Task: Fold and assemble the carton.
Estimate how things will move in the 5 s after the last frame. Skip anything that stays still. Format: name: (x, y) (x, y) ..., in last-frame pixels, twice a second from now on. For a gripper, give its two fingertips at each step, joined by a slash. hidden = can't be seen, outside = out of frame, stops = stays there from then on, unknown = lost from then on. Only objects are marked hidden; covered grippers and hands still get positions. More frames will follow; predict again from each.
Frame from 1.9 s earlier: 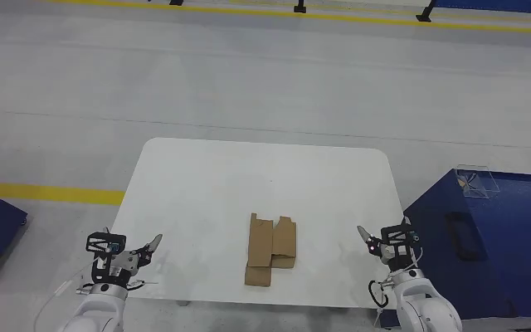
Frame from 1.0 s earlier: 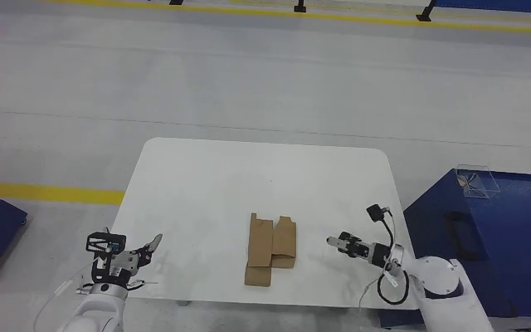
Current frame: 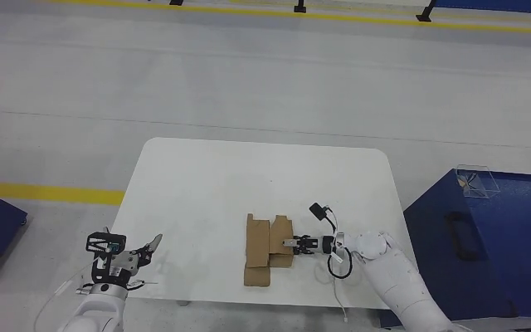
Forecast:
brown cardboard carton: (266, 248) (266, 242) (268, 215) (276, 202) (284, 202) (291, 198) (323, 179) (302, 162) (319, 154) (321, 171) (319, 180)
robot's right gripper: (283, 242)/(291, 246) (278, 240)/(282, 243) (282, 207)/(282, 207) (311, 204)/(310, 204) (312, 205)/(312, 205) (313, 205)/(312, 205) (375, 188)/(374, 188) (302, 177)/(302, 178) (313, 153)/(313, 154) (344, 192)/(342, 193) (344, 196)/(343, 195)

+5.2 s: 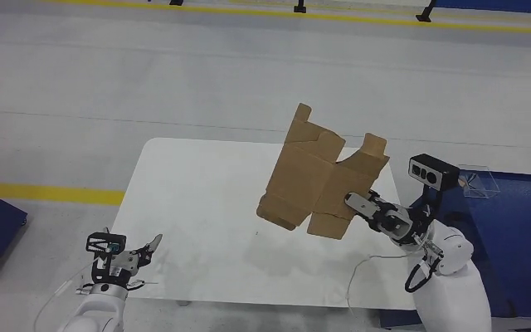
brown cardboard carton: (319, 178) (362, 156) (371, 144) (367, 154) (379, 168) (381, 179) (347, 181) (334, 178) (376, 141) (338, 151) (347, 140)
robot's right gripper: (344, 196)/(344, 195) (382, 176)/(382, 175) (396, 169)/(397, 168) (362, 190)/(363, 189) (344, 221)/(345, 220) (402, 198)/(402, 197) (356, 199)/(355, 198) (360, 197)/(359, 197) (424, 143)/(423, 144) (336, 168)/(337, 168) (343, 149)/(343, 149)

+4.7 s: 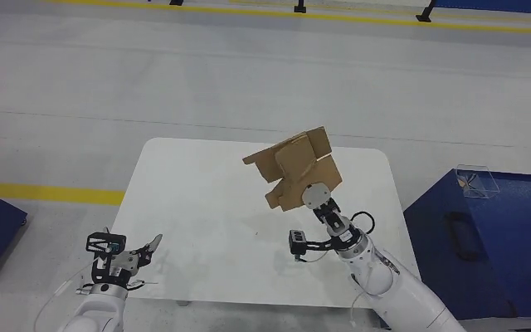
brown cardboard carton: (297, 168) (380, 121) (341, 157) (302, 192) (267, 225) (236, 257) (228, 253) (225, 240) (236, 233) (256, 230) (256, 230)
robot's left gripper: (108, 230)/(162, 237) (108, 230)/(162, 237) (108, 230)/(162, 237) (109, 231)/(163, 238) (184, 252)/(196, 243) (210, 264)/(218, 256) (220, 261)/(220, 261) (220, 261)/(220, 260) (225, 219)/(225, 219) (247, 229)/(247, 228) (243, 226)/(243, 225)
robot's right gripper: (308, 184)/(308, 184) (387, 138)/(387, 138) (341, 195)/(340, 195) (321, 205)/(321, 205) (271, 238)/(271, 238) (249, 260)/(249, 260) (249, 258)/(248, 259) (265, 250)/(250, 263) (304, 257)/(283, 234) (269, 270)/(266, 236) (260, 252)/(259, 247)

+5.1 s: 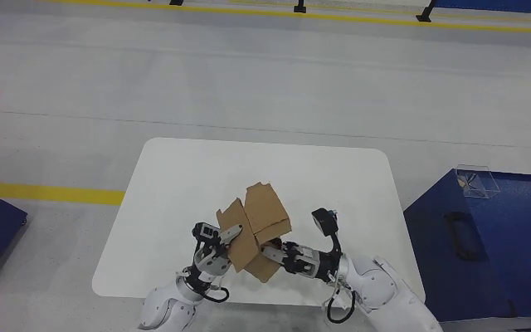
brown cardboard carton: (255, 231) (269, 236) (265, 248) (251, 263) (248, 268) (251, 267) (257, 263) (256, 255) (247, 254) (247, 262) (247, 263)
robot's left gripper: (243, 226)/(242, 225) (224, 218)/(176, 204) (207, 217)/(156, 205) (223, 225)/(190, 212) (240, 240)/(210, 217) (240, 239)/(210, 217) (223, 230)/(199, 215) (194, 236)/(213, 238) (198, 246)/(223, 252) (205, 248)/(236, 258) (204, 251)/(238, 258)
robot's right gripper: (261, 249)/(261, 248) (281, 232)/(281, 232) (278, 240)/(278, 239) (266, 275)/(266, 274) (269, 279)/(269, 278) (269, 279)/(269, 278) (267, 271)/(267, 271) (266, 258)/(266, 258) (258, 253)/(258, 253) (255, 263)/(255, 263) (257, 266)/(257, 266)

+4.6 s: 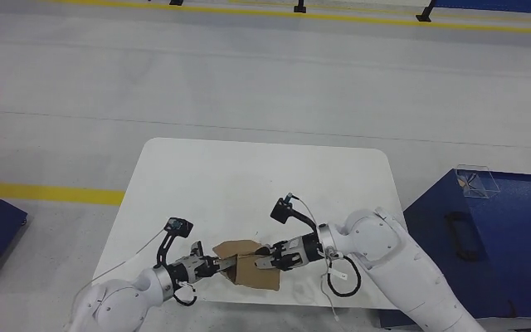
brown cardboard carton: (248, 264) (247, 262) (246, 261) (242, 261) (235, 256) (235, 237) (240, 217) (244, 214) (247, 216) (249, 216) (254, 216)
robot's left gripper: (205, 249)/(237, 258) (204, 251)/(239, 258) (210, 251)/(240, 256) (229, 252)/(230, 253) (228, 244)/(228, 244) (229, 235)/(229, 235) (244, 232)/(244, 232) (256, 232)/(256, 231) (257, 232)/(256, 231) (259, 233)/(259, 232) (263, 234)/(263, 234)
robot's right gripper: (255, 264)/(255, 264) (257, 265)/(257, 265) (255, 265)/(255, 265) (255, 265)/(255, 264) (251, 260)/(259, 237) (261, 250)/(276, 215) (300, 211)/(314, 198) (287, 216)/(312, 204) (267, 238)/(293, 222) (269, 232)/(291, 219) (284, 224)/(302, 211)

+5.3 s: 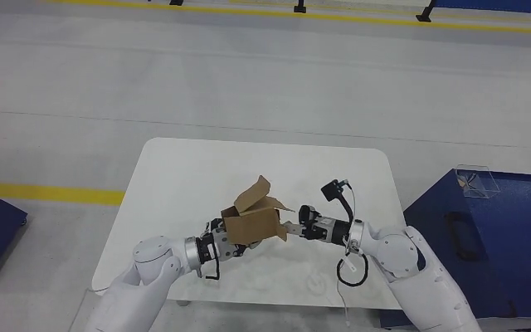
brown cardboard carton: (255, 216) (251, 214) (255, 217) (256, 220) (256, 222) (259, 228) (258, 227) (254, 220) (251, 215) (254, 219) (258, 226)
robot's left gripper: (263, 231)/(263, 231) (262, 230)/(262, 230) (264, 231)/(264, 230) (264, 235)/(264, 234) (264, 238)/(264, 238) (267, 246)/(267, 245) (270, 248)/(270, 247) (262, 235)/(262, 235) (260, 228)/(259, 228) (262, 231)/(262, 231) (267, 241)/(267, 241)
robot's right gripper: (283, 228)/(300, 213) (280, 227)/(298, 212) (286, 220)/(305, 210) (280, 221)/(301, 212) (276, 216)/(300, 207) (273, 216)/(297, 208) (275, 214)/(298, 206) (284, 217)/(306, 207) (281, 227)/(302, 212) (293, 214)/(315, 206) (283, 220)/(304, 208)

